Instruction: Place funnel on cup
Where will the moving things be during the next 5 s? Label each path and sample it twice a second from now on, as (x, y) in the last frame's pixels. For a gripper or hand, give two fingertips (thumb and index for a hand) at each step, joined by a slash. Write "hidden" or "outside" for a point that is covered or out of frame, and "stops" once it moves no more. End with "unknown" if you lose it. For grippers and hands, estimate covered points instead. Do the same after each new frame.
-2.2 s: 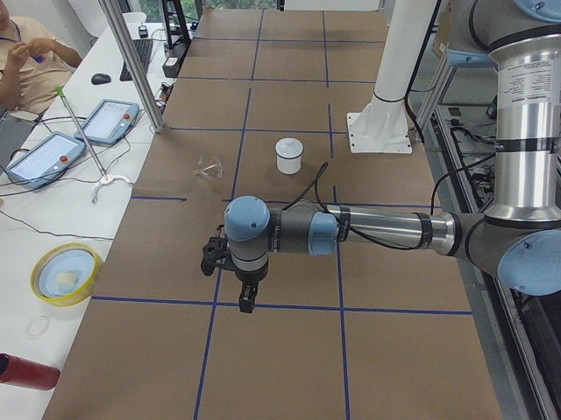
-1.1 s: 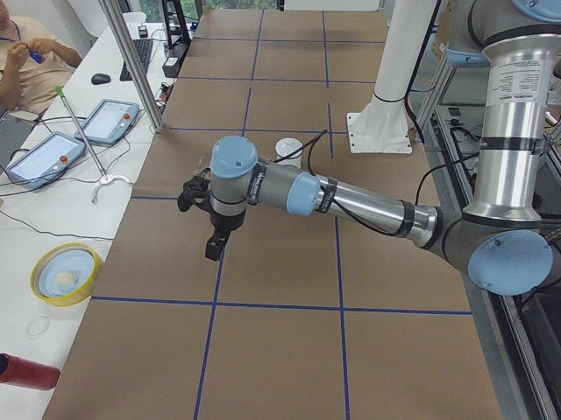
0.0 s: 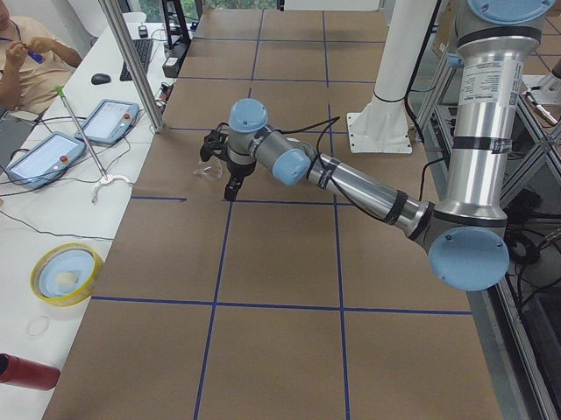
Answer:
white round lid: hidden (289, 147) (289, 147) (289, 147) (289, 147) (289, 144) (288, 141) (291, 152) (298, 172) (303, 185) (304, 189)
robot's left gripper: (231, 199)/(243, 176) (264, 163)/(266, 142) (282, 148)/(280, 131) (288, 149)/(285, 133) (290, 150)/(287, 134) (289, 146)/(288, 140) (288, 140)/(287, 134) (292, 145)/(292, 139) (301, 175)/(301, 168) (305, 187)/(304, 180) (305, 188)/(305, 181)

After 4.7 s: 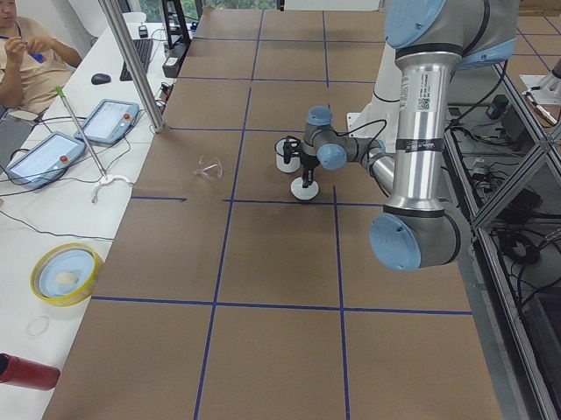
clear funnel: (209, 169) (209, 169) (209, 169) (209, 169) (209, 169) (209, 169) (209, 169) (209, 169) (214, 150) (222, 124) (247, 114)
human hand on the right: (28, 43)/(26, 49) (29, 43)/(25, 46) (29, 44)/(24, 44) (31, 42)/(28, 45) (31, 42)/(28, 45) (28, 43)/(25, 43) stops
robot's left gripper: (305, 187)/(305, 181) (305, 189)/(305, 182) (297, 184)/(296, 166) (266, 163)/(258, 143) (236, 153)/(222, 135) (217, 163)/(202, 146) (215, 166)/(202, 150) (208, 160)/(204, 155) (205, 153)/(204, 152) (210, 114)/(210, 113) (242, 99)/(241, 98)

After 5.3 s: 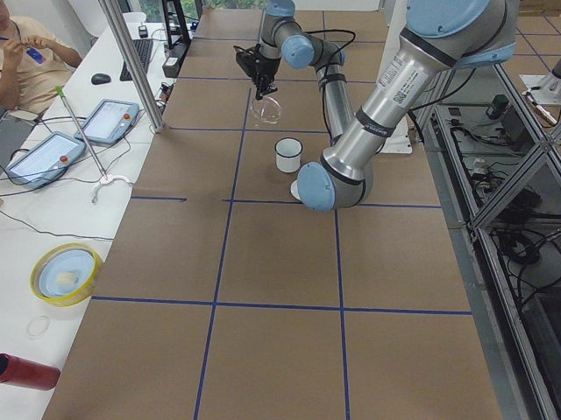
clear funnel: (266, 110) (274, 122) (282, 135) (287, 142) stops
robot's left gripper: (258, 100)/(257, 100) (277, 116)/(277, 115) (280, 129)/(280, 128) (286, 137)/(286, 136) (288, 136)/(288, 135) (289, 139)/(286, 131) (270, 154)/(272, 137) (246, 214)/(258, 194) (246, 293)/(262, 267) (261, 315)/(273, 284) (263, 316)/(272, 283)

